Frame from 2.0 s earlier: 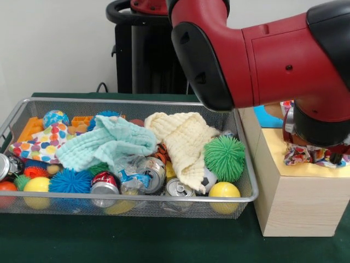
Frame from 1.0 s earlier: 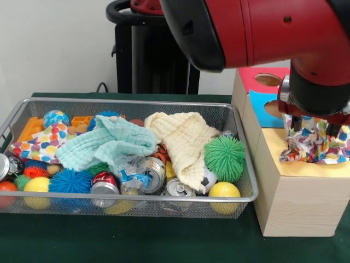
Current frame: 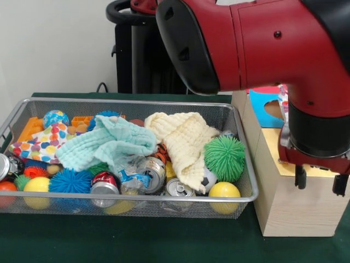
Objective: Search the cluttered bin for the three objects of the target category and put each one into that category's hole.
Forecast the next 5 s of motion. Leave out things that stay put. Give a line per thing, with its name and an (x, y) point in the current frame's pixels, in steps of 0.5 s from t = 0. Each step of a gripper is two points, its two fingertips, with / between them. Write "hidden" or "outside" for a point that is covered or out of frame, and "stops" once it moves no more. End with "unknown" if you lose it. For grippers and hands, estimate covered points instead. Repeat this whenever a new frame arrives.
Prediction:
robot gripper: (301, 187)/(339, 194) (285, 193)/(323, 201) (286, 194)/(327, 203) (295, 183)/(342, 192) (300, 169)/(349, 178) (277, 174)/(326, 185) (250, 181)/(294, 195) (245, 175)/(286, 191) (247, 156)/(292, 170) (235, 124)/(281, 140) (213, 108)/(257, 128)

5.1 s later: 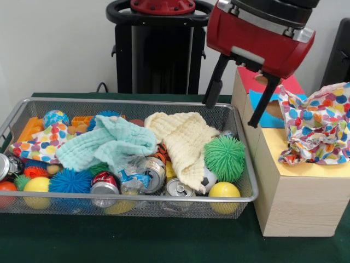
robot gripper: (208, 106)/(252, 126) (208, 106)/(252, 126) (207, 106)/(250, 127) (205, 107)/(248, 127) (204, 107)/(248, 127) (204, 107)/(247, 127) (202, 106)/(246, 127) (201, 106)/(244, 127) (200, 109)/(244, 129) (201, 116)/(249, 135) (207, 113)/(254, 129)

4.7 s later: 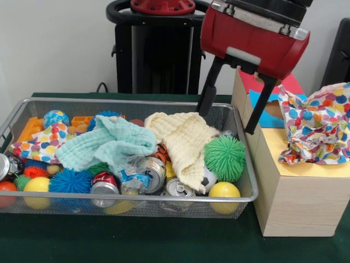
robot gripper: (202, 115)/(249, 133) (211, 111)/(258, 127) (224, 115)/(275, 124) (241, 116)/(295, 122) (260, 116)/(315, 119) (275, 116)/(331, 118) (281, 117)/(337, 118) (271, 121)/(325, 123) (259, 124)/(312, 129) (255, 126)/(308, 131) (255, 126)/(308, 131)

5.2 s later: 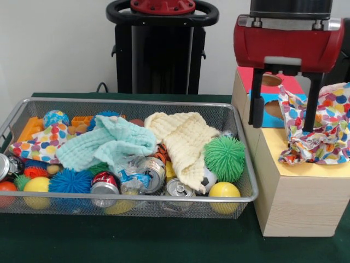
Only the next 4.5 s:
robot gripper: (256, 127)/(308, 131) (256, 127)/(307, 131) (254, 125)/(306, 130) (253, 125)/(305, 131) (252, 126)/(304, 131) (246, 128)/(296, 135) (249, 128)/(299, 135) (248, 128)/(298, 135) (247, 129)/(297, 136) (248, 121)/(299, 129)

